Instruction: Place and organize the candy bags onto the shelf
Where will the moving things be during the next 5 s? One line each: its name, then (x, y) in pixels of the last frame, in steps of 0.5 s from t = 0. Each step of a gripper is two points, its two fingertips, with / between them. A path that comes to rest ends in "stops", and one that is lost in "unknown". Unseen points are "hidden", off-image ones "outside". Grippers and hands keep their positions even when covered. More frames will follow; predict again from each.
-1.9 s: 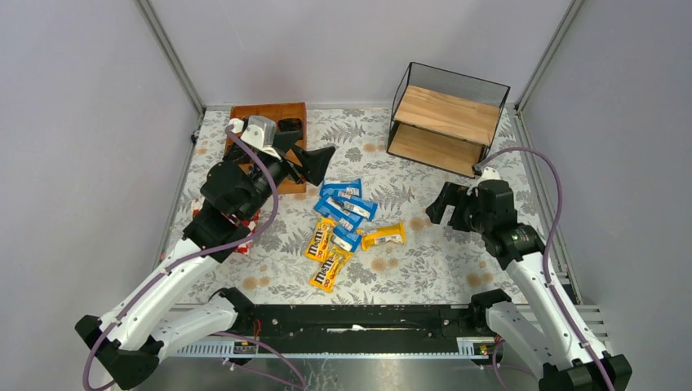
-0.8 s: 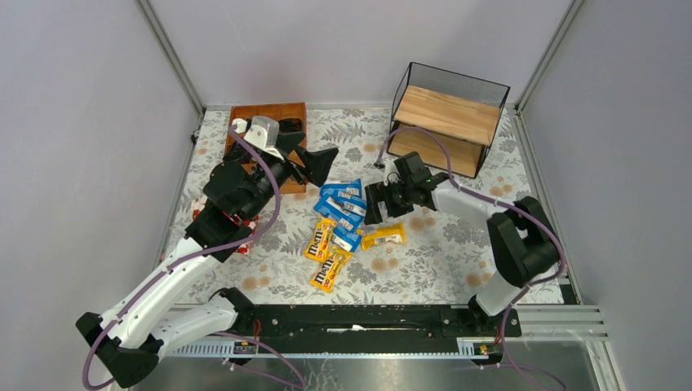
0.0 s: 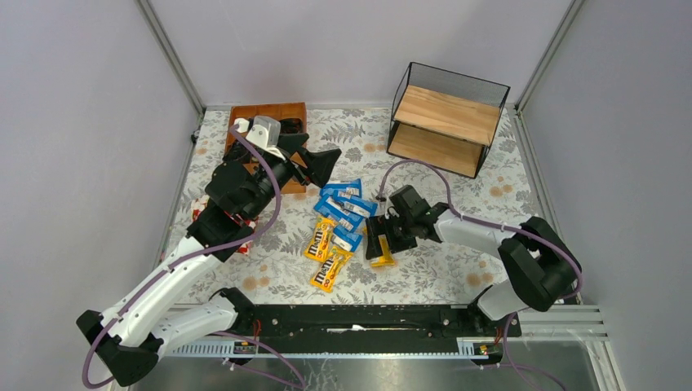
yellow candy bag: (383, 249) (381, 252) (381, 252) (382, 252) hidden hidden hidden hidden hidden (477, 99) hidden
robot's left gripper: (307, 135)/(338, 148) (309, 136)/(340, 150) (311, 137)/(341, 151) (312, 138)/(342, 152) (313, 138)/(344, 153) (314, 139)/(345, 154) (315, 139)/(346, 154) (315, 139)/(346, 154) (315, 139)/(345, 154) (317, 140)/(347, 155) (320, 141)/(350, 157)
robot's right gripper: (367, 257)/(390, 251) (363, 252)/(392, 248) (366, 255)/(393, 251) (367, 260)/(390, 256) (370, 259)/(388, 257) (375, 258)/(390, 256) (375, 247)/(387, 247) (380, 233)/(389, 233) (404, 153)/(415, 154) (455, 115)/(464, 116) (472, 123)/(481, 122)

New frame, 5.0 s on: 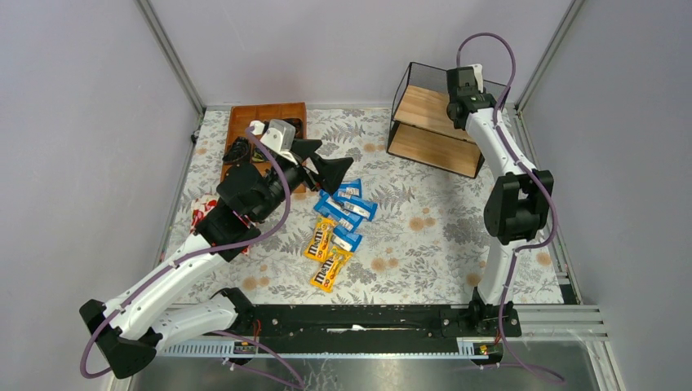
blue candy bag: (345, 238) (345, 238) (345, 238) (345, 238) (345, 238) (345, 238) (345, 238) (345, 238) (347, 234) (368, 227) (402, 198)
robot's right gripper: (472, 123)/(481, 122) (477, 127)/(486, 125) (476, 127)/(491, 123) (465, 127)/(490, 121) (386, 172)/(416, 164) (354, 232)/(374, 238) (342, 235)/(353, 241) (346, 236)/(352, 239) (354, 233)/(354, 233) (373, 224)/(373, 224) (411, 193)/(411, 193)

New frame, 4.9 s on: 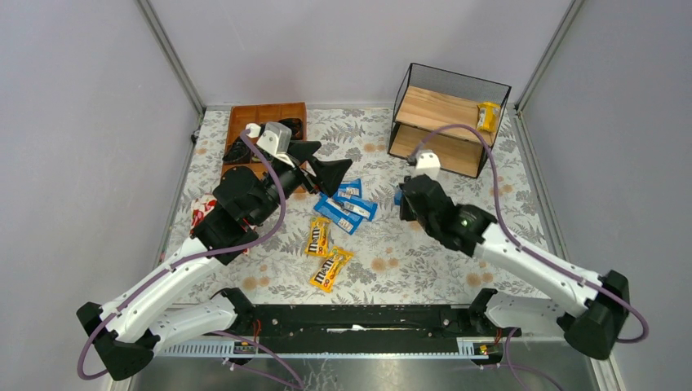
blue candy bag: (402, 198) hidden (458, 166) (463, 164) (467, 161) (469, 159) (471, 155) stops
robot's left gripper: (319, 143)/(349, 158) (317, 143)/(347, 158) (317, 143)/(347, 159) (318, 144)/(349, 160) (320, 145)/(351, 162) (326, 148)/(356, 166) (330, 150)/(360, 167) (333, 153)/(362, 169) stops
robot's right gripper: (402, 199)/(402, 199) (426, 190)/(426, 190) (455, 164)/(455, 164) (456, 162)/(456, 162) (455, 175)/(455, 175) (453, 171)/(453, 171) (453, 166)/(453, 166) (464, 162)/(465, 160) (458, 171)/(460, 162) (463, 168)/(464, 167) (471, 167)/(471, 167)

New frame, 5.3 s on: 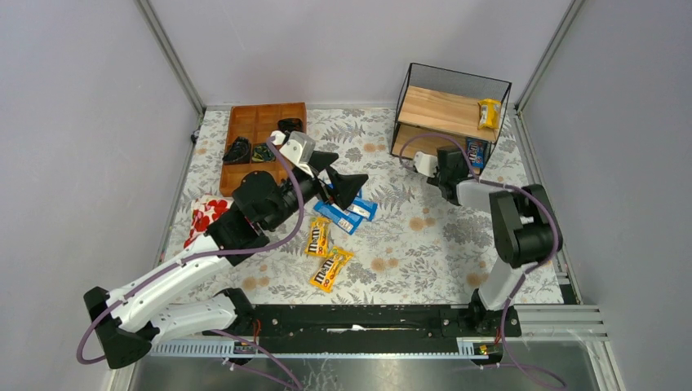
yellow candy bag: (331, 269) (331, 269) (331, 269) (331, 269) (331, 269) (328, 270) (336, 256) (365, 221) (398, 191) (443, 115) (462, 105)
robot's left gripper: (336, 155)/(365, 173) (330, 152)/(360, 170) (320, 148)/(352, 165) (311, 145)/(344, 160) (315, 146)/(347, 162) (315, 146)/(348, 162) (316, 146)/(348, 162) (317, 147)/(348, 163) (317, 147)/(349, 163) (327, 153)/(359, 168) (330, 155)/(362, 170)
robot's right gripper: (458, 177)/(464, 162) (408, 192)/(436, 178) (379, 213)/(403, 216) (342, 236)/(361, 241) (334, 248)/(346, 254) (337, 251)/(339, 253) (341, 242)/(341, 242) (372, 218)/(372, 218) (401, 187)/(401, 187) (451, 112)/(451, 112) (465, 93)/(465, 93)

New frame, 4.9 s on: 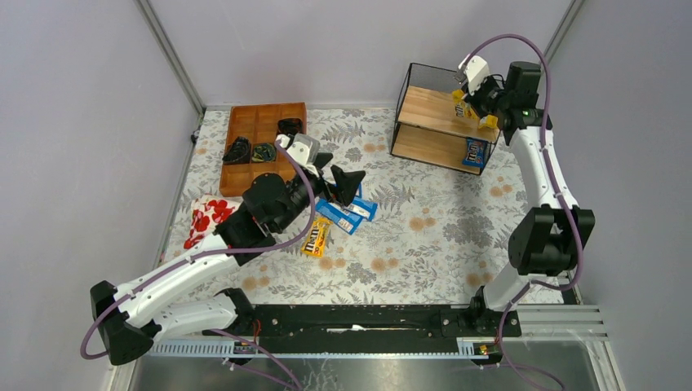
robot's left gripper: (330, 155)/(362, 170) (326, 152)/(359, 167) (325, 152)/(358, 167) (325, 152)/(358, 167) (325, 152)/(358, 167) (326, 152)/(359, 167) (317, 153)/(350, 165) (287, 140)/(324, 148) (199, 132)/(235, 128) (199, 134)/(238, 129) (205, 135)/(243, 129)
robot's right gripper: (465, 94)/(465, 94) (465, 96)/(465, 96) (467, 102)/(467, 102) (471, 106)/(472, 104) (471, 115)/(479, 106) (462, 121)/(477, 109) (407, 168)/(421, 167) (327, 234)/(342, 228) (301, 255)/(309, 235) (310, 262)/(311, 243) (311, 254)/(311, 240)

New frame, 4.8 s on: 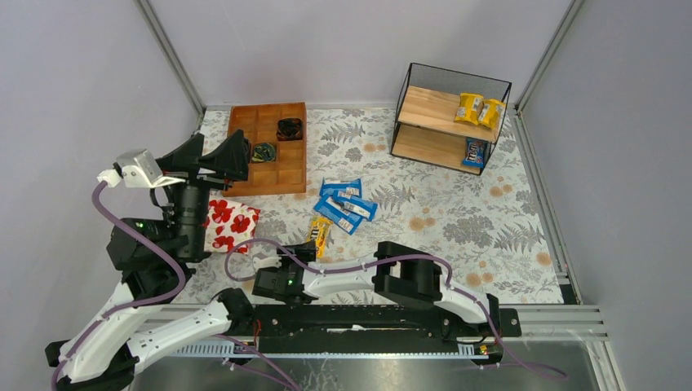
robot's left gripper: (202, 134)/(240, 128) (206, 135)/(244, 130) (211, 136)/(248, 130) (217, 136)/(255, 131) (230, 138)/(269, 133) (260, 146)/(298, 145) (271, 154)/(308, 155) stops
robot's right gripper: (312, 257)/(312, 241) (312, 251)/(311, 242) (313, 246)/(313, 246) (316, 246)/(316, 246) (363, 216)/(363, 216) (417, 155)/(417, 155) (438, 104)/(438, 104) (442, 105)/(442, 105) (445, 107)/(445, 107) (444, 109)/(445, 107) (430, 121)/(448, 96)

